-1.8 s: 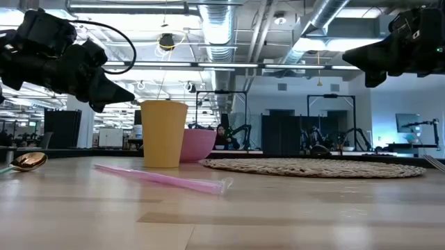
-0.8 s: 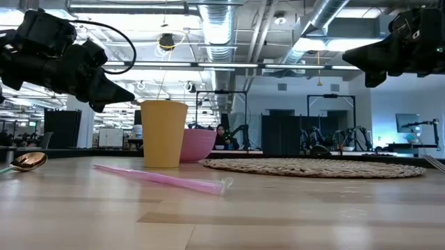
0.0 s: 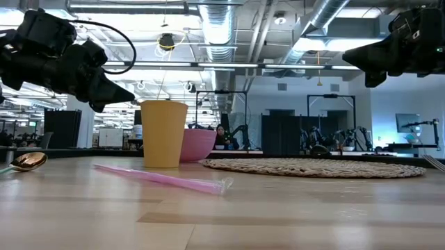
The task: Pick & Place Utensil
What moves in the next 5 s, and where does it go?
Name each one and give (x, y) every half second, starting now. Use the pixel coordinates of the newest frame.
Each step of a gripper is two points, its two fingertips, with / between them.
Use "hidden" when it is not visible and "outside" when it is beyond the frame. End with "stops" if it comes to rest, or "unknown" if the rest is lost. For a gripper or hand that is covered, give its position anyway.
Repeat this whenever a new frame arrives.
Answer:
robot's left gripper: (134, 99)/(134, 98) (134, 99)/(134, 98) (134, 99)/(134, 98) (134, 99)/(134, 98) (134, 99)/(134, 98) (134, 99)/(134, 99) (135, 97)/(135, 97) (137, 89)/(137, 89) (141, 77)/(141, 77) (162, 57)/(162, 53) (203, 80)/(205, 76)
robot's right gripper: (344, 55)/(342, 58) (344, 55)/(342, 58) (344, 55)/(342, 58) (344, 55)/(342, 58) (344, 55)/(342, 58) (344, 55)/(342, 58) (344, 52)/(342, 55) outside/(358, 0) (325, 32)/(326, 34) (314, 69)/(315, 70) (312, 87)/(318, 89)

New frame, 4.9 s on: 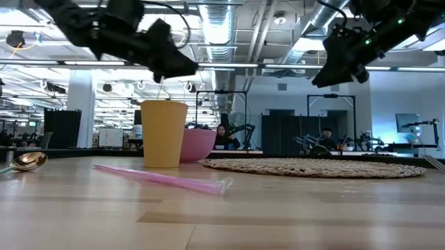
pink bowl: (186, 145) (186, 145) (186, 145) (187, 145) (189, 145) (188, 129) (186, 109) (210, 78) (256, 93) (278, 124) (283, 134)
robot's left gripper: (197, 73)/(199, 69) (188, 100)/(189, 99) (151, 105)/(149, 104) (156, 123)/(150, 125) (168, 122)/(163, 125) (167, 134)/(161, 138) (170, 127)/(169, 127) (197, 68)/(197, 69) (254, 84)/(254, 84) (268, 128)/(268, 128) (270, 125)/(268, 126)

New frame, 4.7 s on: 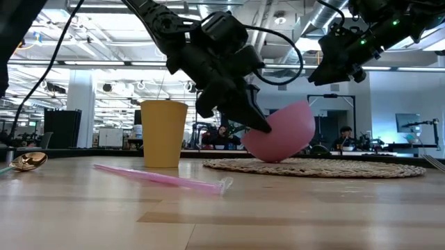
pink bowl: (280, 132) (285, 135) (291, 138) (297, 141) stops
yellow cup: (163, 133) (163, 133) (163, 133) (163, 133) (163, 133) (163, 133) (163, 133) (163, 133) (163, 131) (169, 130) (184, 110)
robot's left gripper: (269, 127)/(268, 127) (272, 123)/(269, 125) (270, 106)/(268, 109) (222, 58)/(219, 58) (175, 59)/(174, 59) (159, 87)/(158, 87) stops
robot's right gripper: (308, 82)/(314, 84) (308, 82)/(314, 84) (308, 82)/(314, 84) (304, 76)/(309, 80) (277, 50)/(279, 56) (232, 50)/(233, 56) (190, 69)/(187, 73) (180, 98)/(177, 100) (185, 106)/(182, 107) (184, 110)/(184, 110) (198, 87)/(198, 87)

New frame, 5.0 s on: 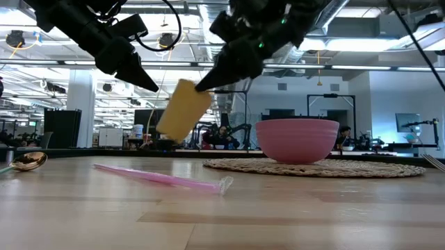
yellow cup: (184, 110) (230, 115) (277, 120) (318, 122) (330, 119) (334, 138) stops
robot's left gripper: (157, 90)/(157, 90) (157, 90)/(157, 90) (157, 90)/(157, 90) (157, 90)/(157, 90) (157, 90)/(157, 90) (158, 88)/(158, 89) (160, 86)/(160, 87) (161, 85)/(161, 85) stops
robot's right gripper: (198, 87)/(198, 87) (262, 81)/(262, 81) (301, 104)/(301, 104) (311, 105)/(311, 105) (317, 96)/(317, 96) (329, 117)/(329, 117) (326, 118)/(328, 118) (317, 96)/(319, 96) (316, 84)/(319, 86) (311, 81)/(313, 85) (273, 93)/(275, 97)

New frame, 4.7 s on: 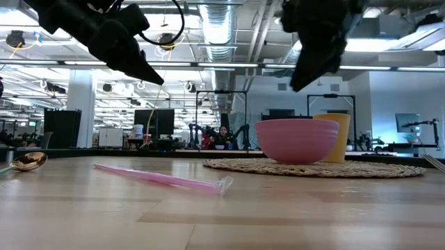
fork with orange handle: (439, 166) (439, 166) (439, 166) (439, 166) (439, 166) (435, 168) (422, 136) (391, 99) (353, 73) (329, 85) (323, 112)
robot's left gripper: (162, 83)/(161, 82) (162, 83)/(161, 82) (163, 82)/(161, 82) (170, 72)/(168, 72) (178, 56)/(177, 55) (179, 53)/(179, 52) stops
robot's right gripper: (289, 87)/(291, 91) (276, 85)/(278, 90) (348, 95)/(352, 100) outside outside outside outside (365, 87)/(365, 87) (333, 79)/(333, 79) (318, 90)/(318, 90) (312, 117)/(313, 117)

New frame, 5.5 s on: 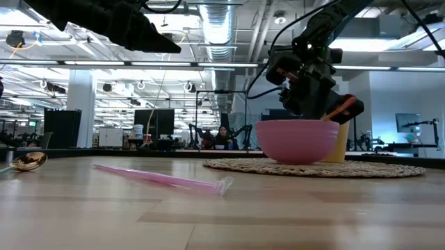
robot's left gripper: (180, 51)/(179, 51) (180, 51)/(179, 51) (180, 51)/(179, 51) (180, 51)/(179, 50) (181, 61)/(182, 56) (188, 57)/(190, 53) (168, 86)/(172, 82) (60, 111)/(70, 107) outside/(11, 128) outside/(5, 165) (11, 168)/(26, 163)
robot's right gripper: (306, 119)/(311, 123) (303, 118)/(309, 123) (274, 91)/(279, 96) (266, 72)/(269, 77) (265, 44)/(266, 47) (257, 64)/(257, 67) (254, 64)/(254, 65) (249, 54)/(249, 56) stops

